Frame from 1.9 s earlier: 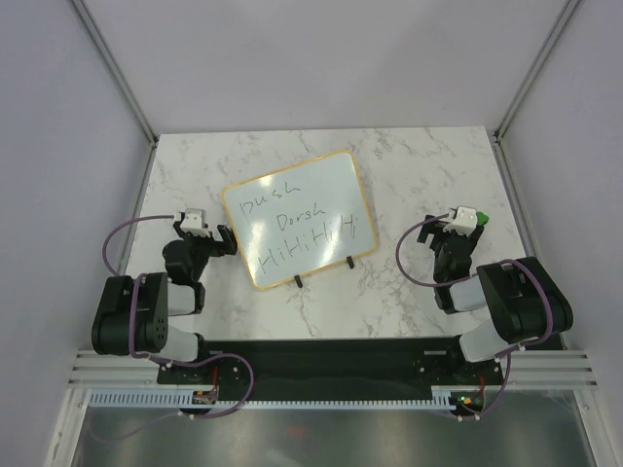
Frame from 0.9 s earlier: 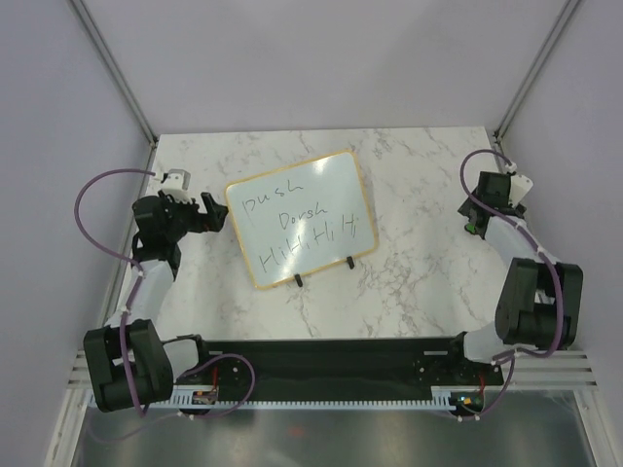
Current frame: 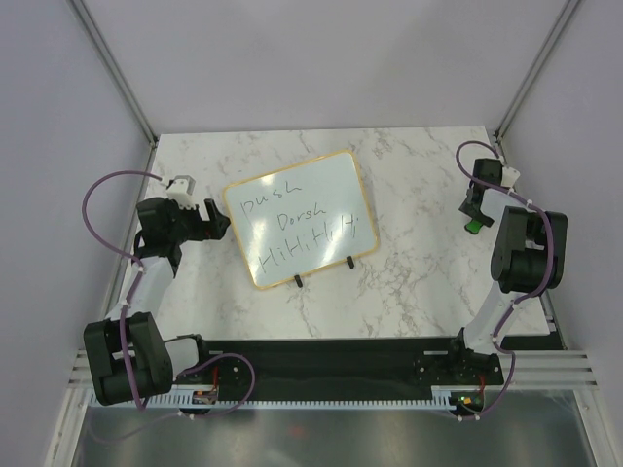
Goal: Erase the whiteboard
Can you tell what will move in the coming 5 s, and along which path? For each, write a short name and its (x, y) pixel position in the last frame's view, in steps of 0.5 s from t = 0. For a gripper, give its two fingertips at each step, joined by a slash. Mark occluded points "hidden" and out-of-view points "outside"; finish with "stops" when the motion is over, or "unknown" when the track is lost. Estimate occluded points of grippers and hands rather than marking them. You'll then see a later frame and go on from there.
green eraser: (477, 223) (477, 223) (477, 223) (477, 223) (476, 222) hidden (357, 184) hidden hidden hidden hidden
robot's left gripper: (202, 218)/(230, 219) (198, 226)/(225, 226) (194, 223)/(222, 222) (189, 223)/(217, 222) (185, 224)/(213, 223) (201, 223)/(217, 227) (223, 217)/(234, 221) (239, 215)/(245, 219) (247, 221)/(247, 221) stops
robot's right gripper: (472, 213)/(486, 222) (474, 218)/(486, 225) (471, 220)/(485, 228) (471, 219)/(483, 225) (473, 220)/(481, 224) (461, 190)/(470, 193) (361, 184)/(371, 182) (289, 189)/(298, 184) (276, 192)/(285, 188) (255, 205)/(263, 200) (308, 176)/(317, 174)

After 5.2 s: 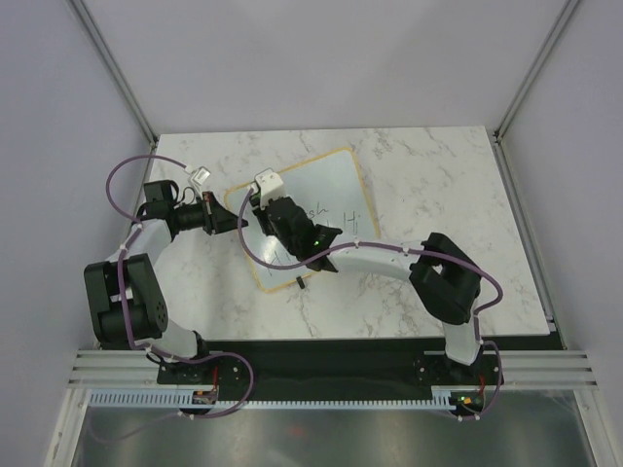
robot's right gripper: (259, 207)/(268, 202) (243, 210)/(251, 205) (258, 236)/(266, 231) (261, 208)/(268, 201) (249, 215)/(256, 209) (247, 221)/(254, 214) (248, 221)/(256, 216) (265, 241)/(272, 236) (335, 205)/(343, 203) (269, 241)/(277, 236) (306, 239)/(314, 236)

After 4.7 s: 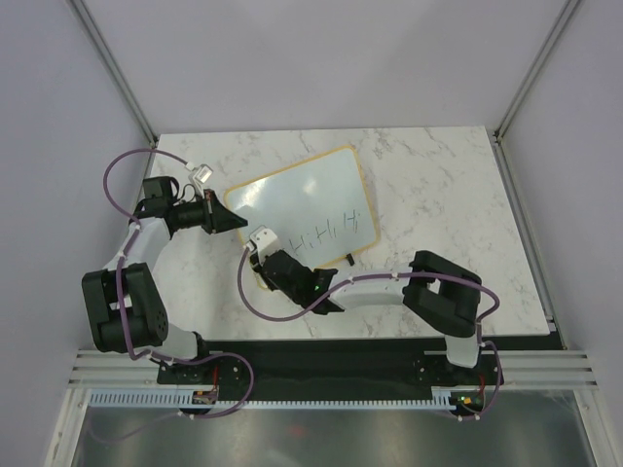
robot's right gripper: (262, 266)/(269, 260) (348, 220)/(357, 218) (277, 267)/(284, 262) (289, 258)/(297, 253) (351, 220)/(360, 219) (347, 197)/(356, 197) (355, 225)/(363, 225) (359, 201)/(368, 201) (271, 230)/(279, 226) (252, 232)/(260, 227) (291, 255)/(299, 251)

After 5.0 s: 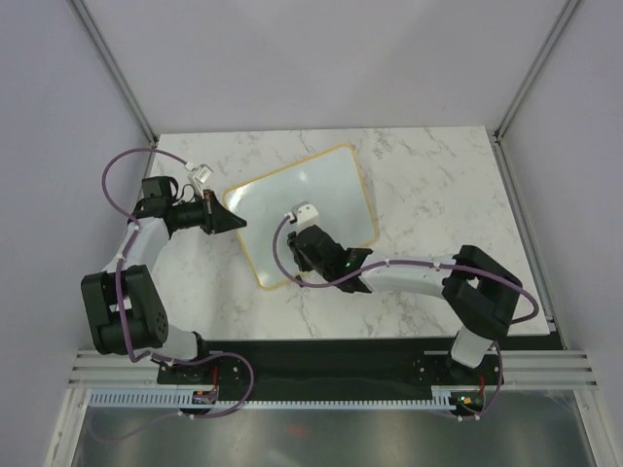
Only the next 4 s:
robot's left gripper: (244, 223)/(245, 223) (244, 222)/(245, 223) (245, 223)/(245, 223) (242, 221)/(245, 222) (238, 218)/(244, 221) (233, 213)/(242, 219) (227, 204)/(245, 219) (198, 212)/(226, 225) (172, 258)/(205, 264)
robot's right gripper: (296, 251)/(304, 247) (418, 211)/(427, 214) (417, 234)/(437, 240) (417, 231)/(439, 237) (417, 228)/(441, 234) (418, 229)/(442, 235) (418, 227)/(442, 234) (428, 209)/(455, 218) (439, 231)/(467, 242)

